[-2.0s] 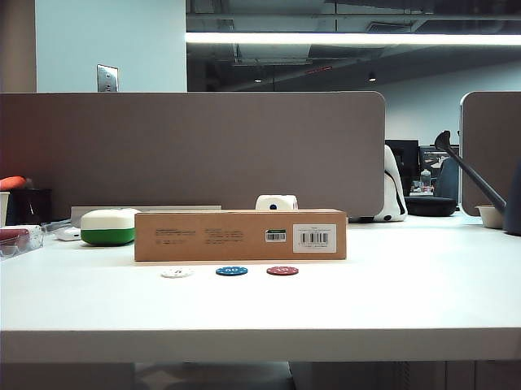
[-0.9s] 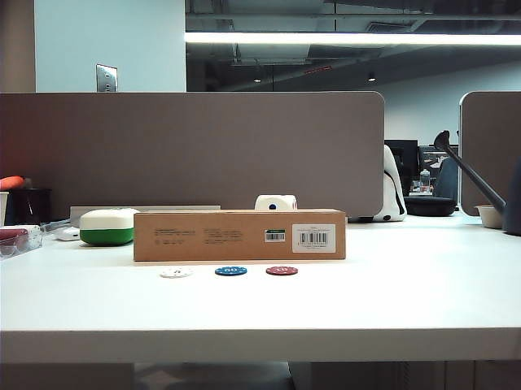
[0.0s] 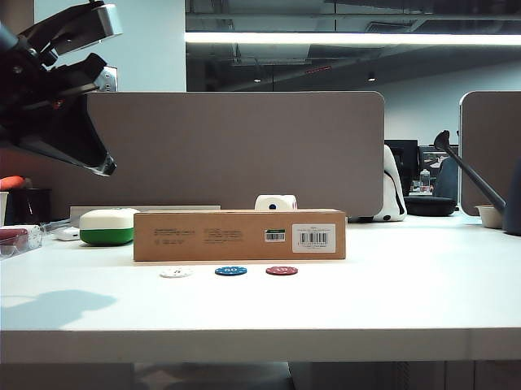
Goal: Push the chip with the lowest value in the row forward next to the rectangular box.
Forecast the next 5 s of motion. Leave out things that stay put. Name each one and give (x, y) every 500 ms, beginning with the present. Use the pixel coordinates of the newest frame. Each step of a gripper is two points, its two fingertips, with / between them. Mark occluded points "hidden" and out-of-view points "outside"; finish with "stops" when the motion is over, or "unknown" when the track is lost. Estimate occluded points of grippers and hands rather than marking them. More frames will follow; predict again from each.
white poker chip: (177, 273) (177, 273) (177, 273) (177, 273) (177, 273) (177, 273) (177, 273) (177, 273) (183, 270) (191, 267) (198, 264)
robot's right gripper: outside outside (336, 60)/(337, 64) (201, 215)/(204, 217) (178, 235)/(181, 236) (165, 261)/(168, 262) (162, 277)/(165, 278) (161, 276)/(164, 276) (171, 274)/(174, 274) (182, 272)/(185, 273) (190, 269)/(193, 269)

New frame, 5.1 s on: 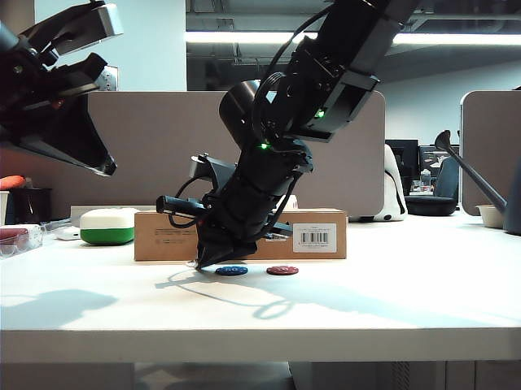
robot's left gripper: (114, 170)/(114, 170) (114, 169)/(114, 169) (113, 170)/(113, 170) (114, 169)/(114, 169) (114, 170)/(114, 170) (113, 170)/(113, 170) (113, 170)/(113, 170) (111, 153)/(111, 153) (69, 59)/(69, 59) outside outside
robot's right gripper: (191, 268)/(194, 268) (195, 266)/(198, 267) (195, 265)/(197, 265) (195, 265)/(197, 265) (210, 234)/(213, 235) (251, 172)/(254, 172) (284, 137)/(287, 138) outside outside outside outside

